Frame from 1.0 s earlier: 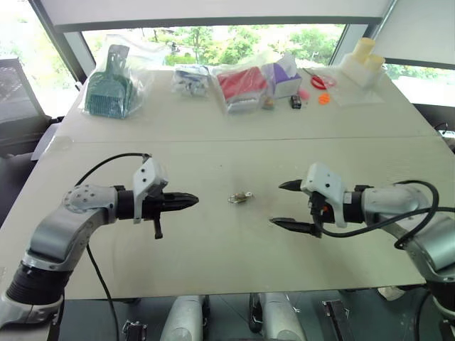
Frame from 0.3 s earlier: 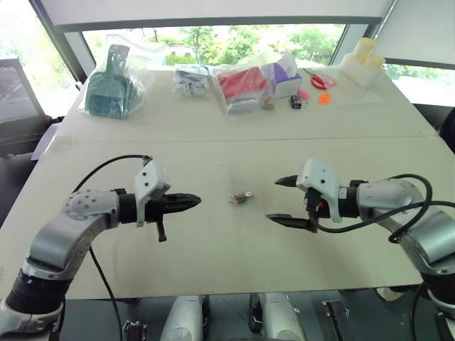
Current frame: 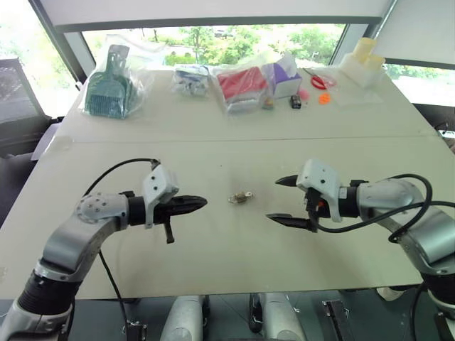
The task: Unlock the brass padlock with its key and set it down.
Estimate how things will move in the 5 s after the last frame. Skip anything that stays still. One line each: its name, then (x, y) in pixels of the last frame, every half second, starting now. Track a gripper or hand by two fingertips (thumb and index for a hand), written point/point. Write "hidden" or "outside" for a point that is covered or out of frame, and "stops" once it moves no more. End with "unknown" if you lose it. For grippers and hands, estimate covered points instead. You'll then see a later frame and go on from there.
brass padlock: (238, 198) (238, 198) (240, 198) (239, 193) (239, 193) (238, 193) (239, 193) (239, 192) (228, 184) (213, 172) (218, 168)
small silver key: (248, 195) (248, 195) (250, 195) (249, 190) (249, 190) (248, 190) (249, 190) (250, 190) (238, 183) (224, 173) (229, 169)
left gripper: (207, 201)/(207, 202) (223, 183)/(237, 212) (237, 182)/(250, 209) (245, 188)/(248, 192) (222, 195)/(223, 197) (225, 182)/(232, 203) (234, 177)/(243, 201) (241, 185)/(247, 196) (231, 179)/(235, 188) (218, 167)/(219, 178) (222, 163)/(223, 174)
right gripper: (274, 183)/(266, 215) (277, 180)/(267, 212) (279, 180)/(267, 212) (280, 180)/(267, 211) (271, 176)/(259, 208) (269, 175)/(256, 207) (269, 175)/(257, 206) (270, 174)/(257, 206) (263, 163)/(251, 197) (252, 151)/(243, 184) (240, 158)/(236, 174)

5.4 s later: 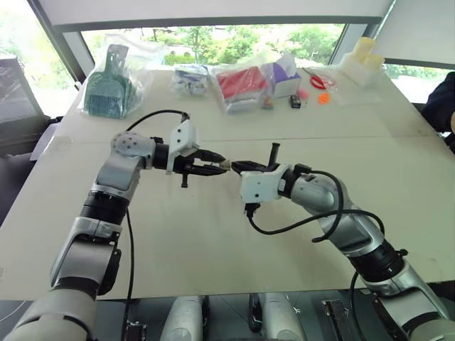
brass padlock: (221, 165) (223, 166) (223, 167) (221, 168) (220, 167) (220, 167) (220, 166) (220, 165) (221, 165) (223, 165) (237, 178)
left gripper: (225, 159)/(227, 170) (229, 160)/(229, 172) (228, 162)/(229, 174) (226, 162)/(226, 174) (224, 159)/(223, 172) (220, 150)/(220, 168) (216, 141)/(217, 164) (216, 148)/(216, 162) (214, 157)/(214, 164) (213, 165)/(213, 167) (200, 180)/(200, 182)
right gripper: (231, 164)/(231, 166) (233, 166)/(233, 168) (235, 154)/(236, 173) (233, 148)/(234, 173) (230, 150)/(232, 172) (227, 154)/(228, 169) (224, 158)/(225, 167) (223, 160)/(224, 166) (224, 162)/(225, 167) (225, 163)/(226, 168) (238, 175)/(241, 182)
hand on the left: outside (452, 99)/(449, 117) (439, 92)/(440, 121) (432, 97)/(434, 129) (430, 101)/(432, 133) (430, 100)/(433, 133) (431, 100)/(435, 133) (431, 100)/(436, 133) (430, 102)/(436, 133) (429, 104)/(436, 134) (424, 104)/(434, 132)
hand on the right: outside outside (453, 127)/(431, 129) (451, 130)/(429, 135) stops

